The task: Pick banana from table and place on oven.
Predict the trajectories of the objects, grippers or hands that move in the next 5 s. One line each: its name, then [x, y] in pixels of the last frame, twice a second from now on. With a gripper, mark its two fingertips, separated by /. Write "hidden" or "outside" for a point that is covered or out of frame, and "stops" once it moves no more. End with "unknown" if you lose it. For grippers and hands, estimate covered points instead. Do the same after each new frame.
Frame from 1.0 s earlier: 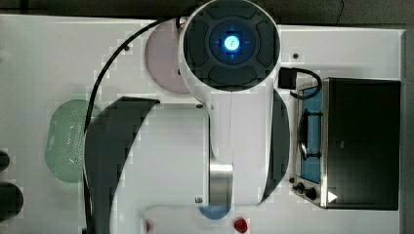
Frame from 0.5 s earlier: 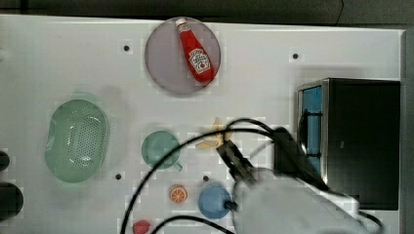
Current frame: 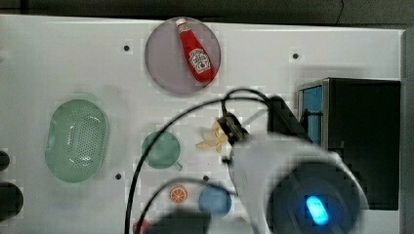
peeled yellow banana: [216, 137] [216, 137] hidden hidden hidden hidden hidden [263, 103] [342, 98] hidden [374, 134]
gripper: [258, 169]/[232, 130] [228, 158]/[208, 132] [224, 147]/[206, 125] [222, 152]/[206, 132] [211, 152]/[203, 142] [211, 147]/[206, 140] [213, 141]/[204, 132] [254, 129]/[244, 114] [340, 128]/[330, 115] [384, 160]/[374, 151] [403, 163]/[377, 143]

